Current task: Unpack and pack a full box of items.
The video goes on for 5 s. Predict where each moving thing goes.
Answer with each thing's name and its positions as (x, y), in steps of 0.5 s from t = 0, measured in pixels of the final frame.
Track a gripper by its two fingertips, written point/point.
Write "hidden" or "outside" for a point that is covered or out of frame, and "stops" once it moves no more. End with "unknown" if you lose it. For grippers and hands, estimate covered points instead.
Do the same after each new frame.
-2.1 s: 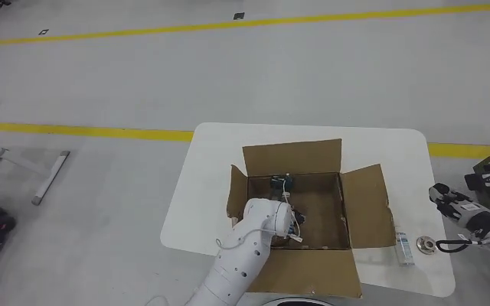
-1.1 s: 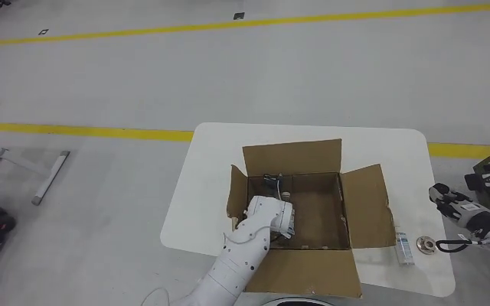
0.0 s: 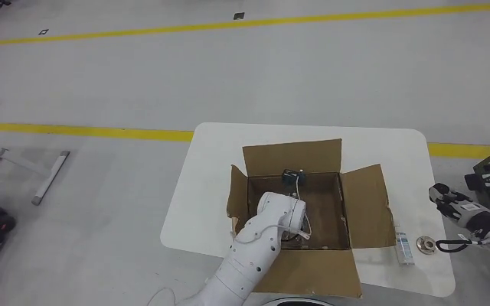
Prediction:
clear plastic water bottle: (294, 220) (295, 220) (315, 219) stops
left gripper: (291, 211)/(296, 213) (284, 216)/(289, 218) (303, 216)/(308, 218) (301, 208)/(305, 210) (299, 200)/(302, 202) (305, 201)/(306, 204) stops
right gripper: (430, 196)/(433, 189) (430, 196)/(433, 189) (430, 196)/(433, 189) (424, 202)/(426, 195) (418, 207)/(420, 202) (415, 224)/(417, 220) (415, 227)/(417, 222) (414, 240)/(416, 234) (405, 241)/(408, 235) (397, 242)/(402, 235) (395, 245)/(403, 237)

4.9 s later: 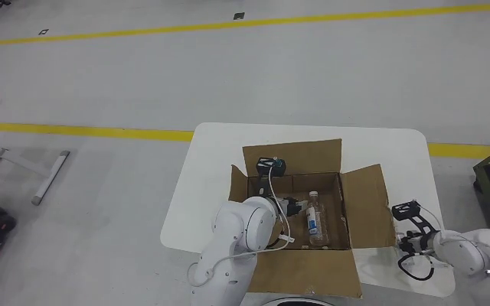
small white spray bottle: (403, 246) (403, 246) (403, 246) (402, 236) (412, 221) (424, 209) (410, 216) (393, 221) (357, 221) (325, 220) (315, 218)
left gripper: (305, 201)/(307, 204) (305, 201)/(307, 204) (305, 201)/(307, 204) (305, 201)/(307, 204) (301, 197)/(304, 200) (281, 187)/(284, 189) (241, 184)/(244, 186) (208, 182)/(211, 184) (203, 183)/(207, 184) (199, 184)/(203, 185) (199, 184)/(203, 185)
right gripper: (396, 244)/(402, 236) (393, 249)/(407, 242) (394, 249)/(407, 244) (395, 240)/(407, 234) (404, 223)/(417, 215) (411, 210)/(428, 198) (399, 218)/(412, 204) (383, 225)/(394, 208) (348, 224)/(359, 208) (316, 224)/(327, 207) (306, 221)/(319, 205)

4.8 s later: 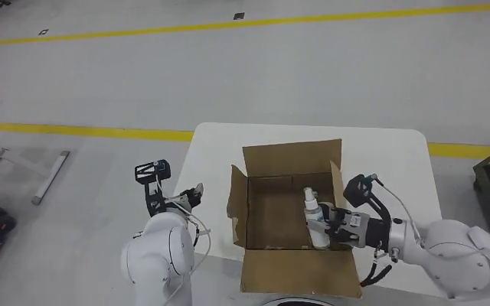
small white spray bottle: (316, 219) (314, 216) (312, 214) (308, 211) (302, 211) (302, 212) (300, 213) (299, 214) stops
right gripper: (307, 222)/(319, 206) (305, 219)/(318, 205) (303, 216)/(316, 204) (299, 213)/(313, 204) (294, 212)/(308, 205) (295, 214)/(308, 208) (294, 215)/(307, 211) (292, 216)/(305, 212) (290, 216)/(304, 213) (289, 212)/(306, 209) (309, 188)/(318, 183)

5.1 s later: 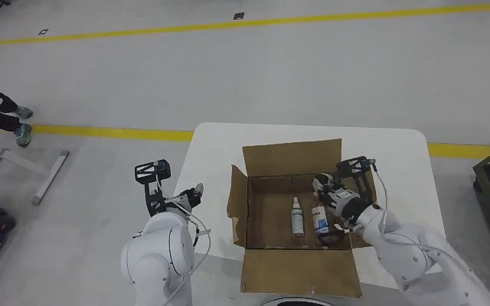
right gripper: (314, 183)/(321, 177) (397, 180)/(403, 174) (409, 215)/(415, 210) (414, 236)/(421, 231) (416, 234)/(423, 229) (422, 240)/(427, 234) (421, 244)/(427, 239) (420, 246)/(427, 239) (421, 246)/(428, 240) (421, 247)/(429, 241) (421, 239)/(428, 233)

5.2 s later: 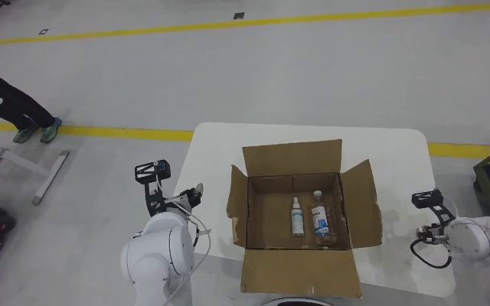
round metal flange: (425, 234) (439, 187) (410, 173) (375, 183) (360, 187) (311, 197) (283, 207) (278, 214) (278, 214) (275, 218) (274, 220)
right gripper: (420, 236)/(427, 229) (439, 189)/(443, 182) (410, 176)/(414, 169) (373, 186)/(378, 179) (357, 190)/(362, 183) (308, 200)/(314, 193) (280, 210)/(286, 204) (274, 216)/(281, 211) (274, 216)/(281, 211) (272, 220)/(279, 215) (270, 222)/(279, 217)

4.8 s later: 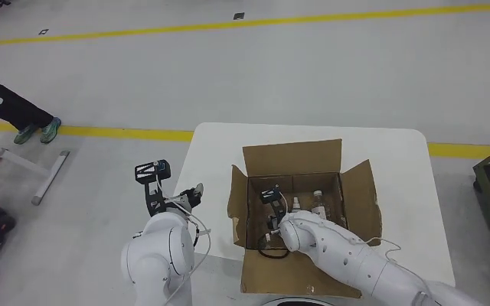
left gripper: (199, 184)/(203, 185) (199, 184)/(203, 185) (199, 184)/(203, 185) (199, 184)/(203, 185) (199, 184)/(203, 185) (192, 182)/(206, 184) (184, 185)/(206, 187) (192, 195)/(200, 197) (206, 200)/(211, 202) (236, 203)/(240, 206) (266, 207)/(269, 210)
right gripper: (270, 223)/(278, 217) (269, 222)/(279, 216) (268, 217)/(282, 212) (311, 200)/(321, 193) (339, 190)/(347, 183) (366, 181)/(374, 174) (401, 169)/(409, 163) (389, 180)/(395, 175) (345, 191)/(351, 186) (363, 184)/(370, 179) (381, 177)/(388, 171)

